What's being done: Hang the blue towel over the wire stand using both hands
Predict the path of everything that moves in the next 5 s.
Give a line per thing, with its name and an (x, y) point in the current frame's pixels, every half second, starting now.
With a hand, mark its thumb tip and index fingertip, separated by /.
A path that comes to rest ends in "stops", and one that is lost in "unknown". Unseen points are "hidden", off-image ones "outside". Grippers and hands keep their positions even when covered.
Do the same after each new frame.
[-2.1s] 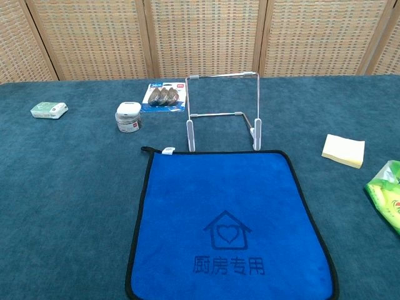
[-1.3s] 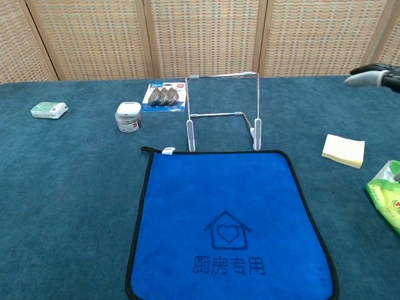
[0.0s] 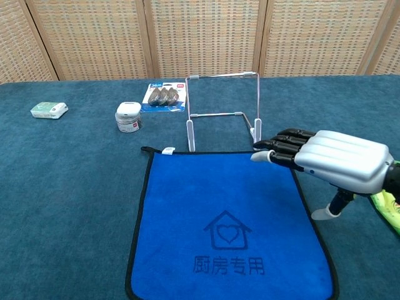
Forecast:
blue towel: (227, 224) (227, 224) (226, 224) (224, 224) (220, 223) (218, 223) (218, 222) stops
left hand: outside outside outside outside outside (29, 194)/(84, 122) (81, 199)/(135, 149) (117, 211)/(172, 169) (134, 214)/(187, 175) (148, 213)/(196, 182) (160, 205)/(193, 187)
right hand: (312, 216)/(252, 158) (318, 210)/(255, 160) (305, 211)/(240, 164) (286, 205)/(228, 168) (275, 198)/(249, 188) (274, 194)/(257, 190) (278, 191)/(260, 187) (279, 190)/(261, 186) (278, 188)/(260, 184) stops

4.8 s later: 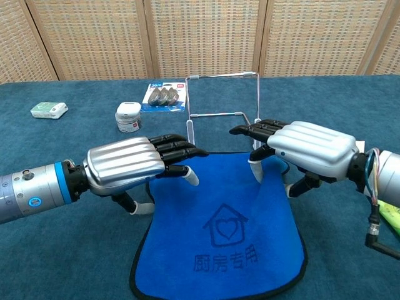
blue towel: (220, 221) (222, 220) (225, 203) (224, 158) (211, 102) (213, 68) (214, 72) (214, 85) (214, 91) (218, 94) (223, 94)
left hand: (157, 208)/(197, 184) (166, 200)/(186, 194) (167, 173)/(181, 170) (161, 127)/(173, 122) (155, 57)/(168, 52) (166, 26)/(177, 21) (168, 35)/(177, 31) (167, 54)/(175, 51) (162, 67)/(169, 64) (162, 73)/(169, 69) (161, 74)/(169, 70)
right hand: (279, 186)/(260, 182) (279, 185)/(260, 181) (276, 158)/(256, 152) (274, 102)/(253, 95) (263, 48)/(244, 41) (254, 13)/(239, 6) (254, 24)/(242, 20) (255, 46)/(246, 43) (258, 58)/(249, 55) (266, 63)/(257, 59) (276, 61)/(266, 57)

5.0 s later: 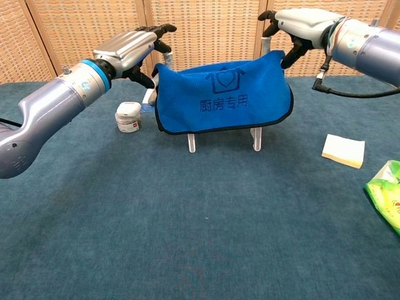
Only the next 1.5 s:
left hand: (161, 74)/(169, 70) (162, 92)/(181, 39) (144, 91)/(162, 26) (87, 84)/(102, 5)
right hand: (276, 61)/(266, 57) (290, 81)/(258, 29) (304, 84)/(278, 26) (371, 91)/(346, 16)

